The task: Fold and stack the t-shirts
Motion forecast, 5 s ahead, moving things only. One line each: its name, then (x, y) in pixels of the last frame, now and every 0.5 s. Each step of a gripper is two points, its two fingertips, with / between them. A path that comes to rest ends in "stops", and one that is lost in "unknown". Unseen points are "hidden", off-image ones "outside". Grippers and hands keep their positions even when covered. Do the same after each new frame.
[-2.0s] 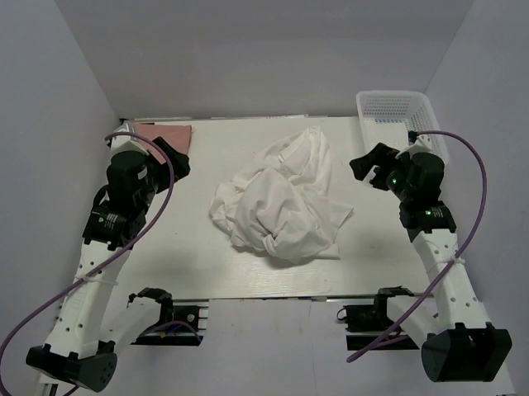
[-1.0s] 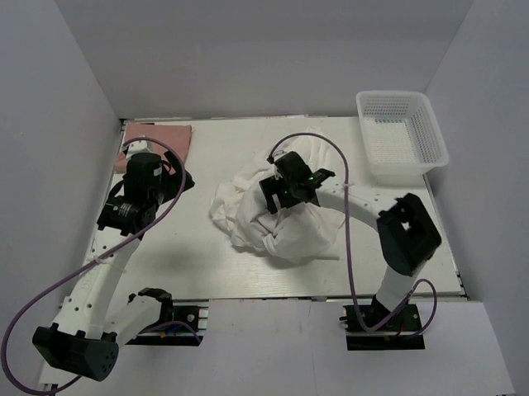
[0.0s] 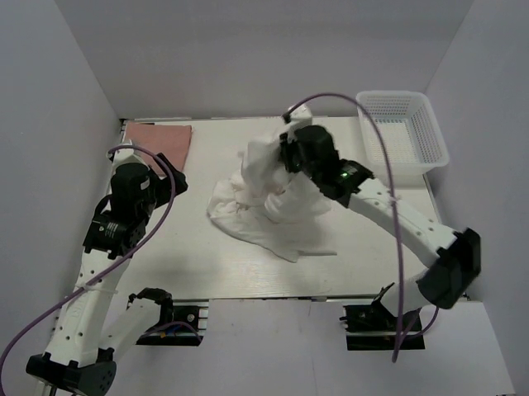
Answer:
plain white t-shirt: (281, 177) (334, 88) (404, 95) (402, 135) stops
plain white t-shirt: (285, 174) (285, 174) (285, 174) (285, 174) (283, 166) (280, 157) (287, 143) (381, 90) (417, 83) (401, 115) (398, 128)
robot's left gripper: (155, 188)/(182, 174) (156, 186)/(183, 172) (160, 186)/(187, 172) (164, 186)/(191, 173) (167, 187)/(193, 174) (166, 192)/(192, 178) (162, 193)/(189, 179) (163, 193)/(189, 180) (172, 189)/(198, 175) (184, 184)/(209, 172) (200, 200)/(224, 189)
robot's right gripper: (283, 152)/(289, 150) (357, 57)/(364, 56) (417, 79)/(424, 80) (381, 109)/(408, 112) (287, 147)/(309, 142) (281, 174)/(281, 174) (296, 97)/(299, 96) (409, 17)/(414, 18) (456, 27)/(461, 28) (403, 106)/(427, 116) (334, 145)/(358, 146)

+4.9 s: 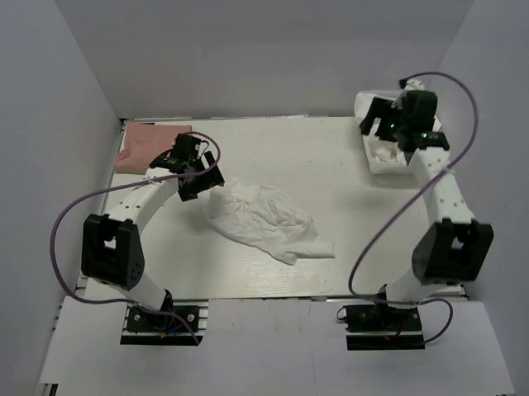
white t-shirt with robot arm print: (264, 220) (264, 220) (264, 217) (257, 166) (258, 166) (268, 197) (271, 202) (272, 200) (273, 198) stops
robot's left gripper: (198, 196)/(222, 184) (216, 201)/(216, 200) (214, 185)/(214, 185) (165, 129)/(165, 129) (116, 106)/(116, 106) (174, 137)/(174, 137) (190, 174)/(212, 162) (200, 231)/(225, 222) (208, 250)/(230, 247) (224, 223)/(224, 223) (214, 130)/(214, 130)
robot's right gripper: (360, 126)/(385, 131) (303, 225)/(325, 222) (305, 220)/(305, 220) (368, 133)/(368, 133) (402, 108)/(402, 108) (364, 131)/(364, 131) (317, 140)/(342, 140) (311, 214)/(335, 216) (308, 233)/(331, 237) (316, 229)/(316, 229) (356, 228)/(356, 228)

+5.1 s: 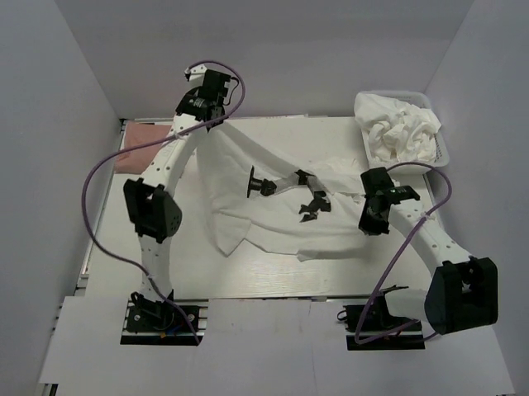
white t-shirt with robot arm print: (277, 197) (284, 202) (289, 205) (289, 205) (289, 205) (289, 201) (286, 179) (280, 134) (272, 80) (263, 189) (270, 171)
robot's left gripper: (209, 120)/(209, 120) (192, 141)/(215, 133) (204, 221)/(229, 213) (220, 251)/(236, 246) (227, 246)/(227, 246) (222, 220)/(222, 220) (199, 149)/(199, 149) (192, 78)/(192, 78) (147, 27)/(147, 27) (190, 201)/(190, 201) (172, 137)/(172, 137)
robot's right gripper: (368, 233)/(368, 233) (362, 209)/(388, 218) (328, 217)/(354, 218) (306, 259)/(330, 253) (302, 264)/(323, 257) (330, 237)/(330, 237) (365, 176)/(365, 176) (368, 77)/(368, 77) (404, 39)/(404, 39) (341, 189)/(341, 189) (368, 135)/(368, 135)

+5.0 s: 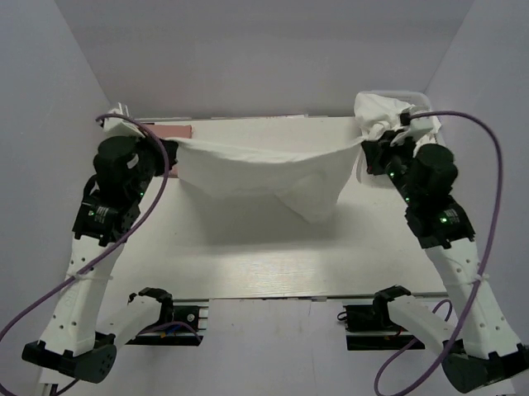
white t-shirt with robot arm print: (269, 173) (274, 152) (261, 185) (265, 198) (267, 200) (268, 199) (268, 199) (269, 198) (270, 193) stops
robot's left gripper: (174, 142)/(174, 142) (108, 91)/(108, 91) (105, 84)/(105, 84) (190, 121)/(195, 119) (186, 155)/(209, 145) (195, 206)/(218, 196) (195, 226)/(218, 215) (191, 225)/(214, 214) (189, 225)/(212, 214) (188, 220)/(211, 208) (165, 251)/(185, 233)
robot's right gripper: (364, 141)/(364, 141) (447, 72)/(447, 72) (435, 62)/(435, 62) (324, 97)/(328, 95) (306, 143)/(328, 138) (330, 217)/(355, 221) (342, 224)/(357, 228) (361, 211)/(361, 211) (378, 181)/(390, 183) (349, 206)/(375, 212) (314, 242)/(337, 243)

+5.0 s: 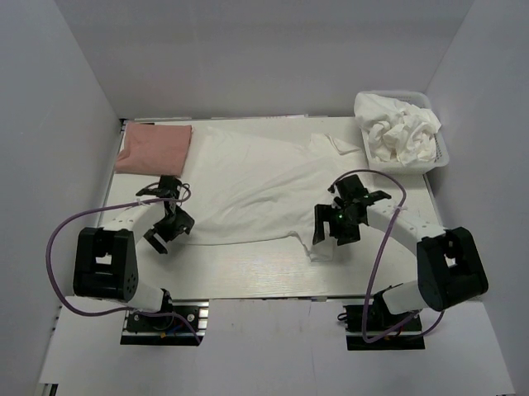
white t-shirt with robot arm print: (271, 190) (271, 190) (270, 168) (271, 145) (269, 200) (261, 223) (269, 241) stops
robot's left gripper: (165, 251)/(185, 234) (179, 236)/(179, 236) (153, 143)/(153, 143) (113, 79)/(113, 79) (57, 111)/(57, 111) (164, 122)/(164, 122) (179, 172)/(198, 158) (180, 186)/(200, 172) (189, 221)/(208, 207) stops
robot's right gripper: (314, 242)/(337, 243) (326, 246)/(326, 246) (361, 155)/(361, 155) (445, 85)/(445, 85) (527, 113)/(527, 113) (362, 112)/(362, 112) (311, 153)/(334, 151) (305, 175)/(328, 174) (303, 179)/(308, 180) (298, 146)/(300, 146) (300, 169)/(322, 169)

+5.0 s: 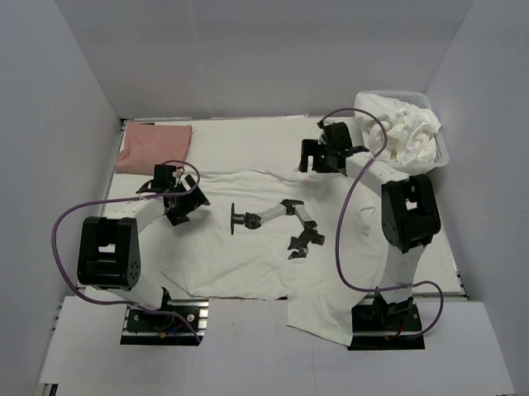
white t-shirt with robot arm print: (269, 241) (271, 235) (272, 228) (273, 223) stops
robot's left gripper: (189, 218)/(209, 203) (190, 220)/(210, 206) (190, 221)/(210, 206) (190, 217)/(210, 203) (190, 215)/(210, 202) (189, 214)/(210, 201) (189, 214)/(210, 201) (190, 213)/(210, 200) (191, 213)/(211, 200) (191, 211)/(211, 197) (179, 194)/(201, 182)
robot's right gripper: (300, 169)/(322, 169) (288, 164)/(308, 164) (291, 143)/(311, 149) (304, 138)/(325, 135) (303, 155)/(321, 145) (331, 146)/(351, 138) (337, 138)/(357, 131) (310, 143)/(331, 138) (298, 139)/(318, 140) (294, 129)/(314, 131) (321, 149)/(345, 152)

